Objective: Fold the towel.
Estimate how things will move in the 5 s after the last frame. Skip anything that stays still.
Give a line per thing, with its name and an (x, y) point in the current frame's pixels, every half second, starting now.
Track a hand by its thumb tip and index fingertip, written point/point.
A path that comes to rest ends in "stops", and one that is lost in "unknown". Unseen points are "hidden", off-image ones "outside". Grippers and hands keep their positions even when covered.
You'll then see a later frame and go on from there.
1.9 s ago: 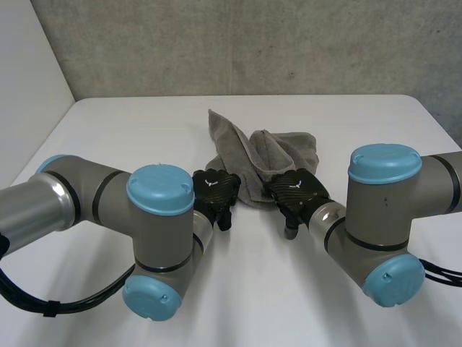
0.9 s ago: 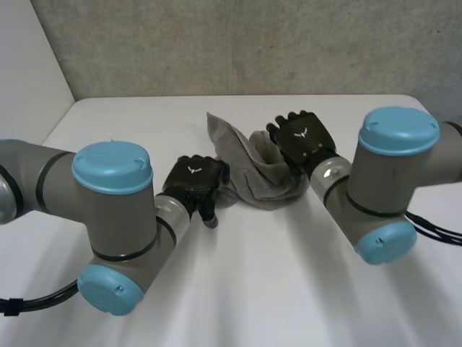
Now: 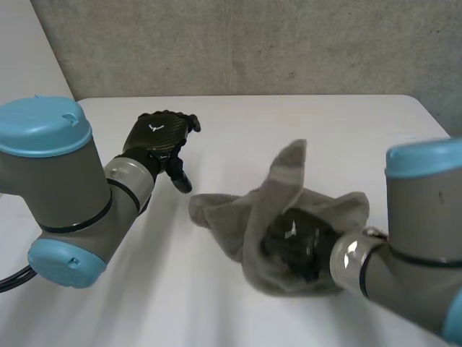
gray towel: (283, 228) (283, 254) (285, 260) (285, 152) (282, 146) (264, 215) (254, 222) (254, 222) (254, 222) (263, 170) (227, 157)
left robot hand: (187, 190)/(197, 129) (240, 216)/(269, 150) (246, 235)/(282, 178) (203, 131)/(222, 87) (175, 145)/(189, 109) (161, 228)/(186, 185) (141, 254)/(170, 208) (128, 270)/(157, 228) (126, 267)/(151, 236) (110, 141)/(126, 114) (117, 189)/(131, 162)
right robot hand: (300, 275)/(265, 251) (332, 275)/(277, 212) (375, 295)/(322, 223) (365, 168)/(335, 115) (344, 169)/(320, 132) (331, 246)/(293, 197) (326, 243)/(283, 194) (309, 243)/(274, 213) (295, 239)/(274, 227) (315, 124)/(295, 102) (315, 160)/(293, 131)

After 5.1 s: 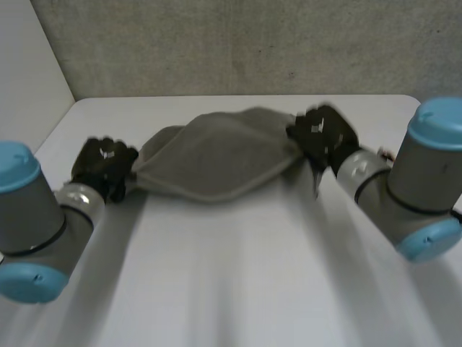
gray towel: (220, 154) (224, 177) (224, 177) (228, 177) (232, 177) (237, 177) (220, 114) (226, 150) (242, 185) (244, 209) (244, 212)
left robot hand: (118, 198)/(132, 172) (108, 228)/(128, 200) (103, 224)/(123, 194) (100, 196)/(119, 168) (98, 169)/(115, 142) (96, 141)/(111, 116) (91, 102)/(103, 73) (86, 177)/(107, 145) (64, 209)/(92, 173) (111, 199)/(132, 175) (121, 201)/(148, 154)
right robot hand: (315, 167)/(292, 137) (318, 223)/(295, 192) (333, 218)/(323, 176) (347, 185)/(335, 149) (362, 152)/(347, 123) (376, 119)/(359, 97) (374, 110)/(357, 80) (383, 165)/(362, 131) (420, 185)/(391, 147) (382, 187)/(362, 166) (373, 193)/(351, 150)

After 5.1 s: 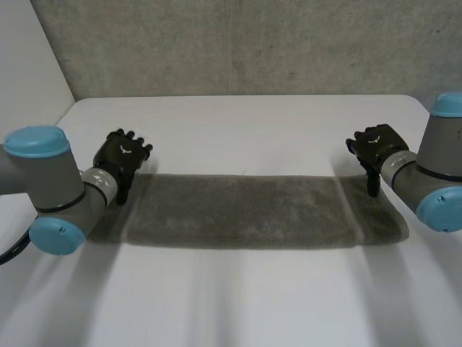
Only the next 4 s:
gray towel: (244, 211) (244, 211) (276, 214) (298, 220) (258, 221) (256, 223) (250, 221) (235, 218) (229, 230)
left robot hand: (121, 202)/(149, 149) (126, 213)/(149, 149) (126, 214)/(151, 145) (126, 202)/(149, 130) (152, 194)/(177, 116) (195, 218)/(223, 142) (192, 236)/(211, 163) (150, 212)/(160, 134) (145, 192)/(149, 112)
right robot hand: (373, 194)/(349, 145) (381, 231)/(353, 176) (416, 229)/(402, 203) (369, 214)/(355, 183) (258, 225)/(223, 184) (312, 243)/(274, 196) (296, 257)/(274, 224) (213, 241)/(197, 215) (234, 245)/(194, 200)

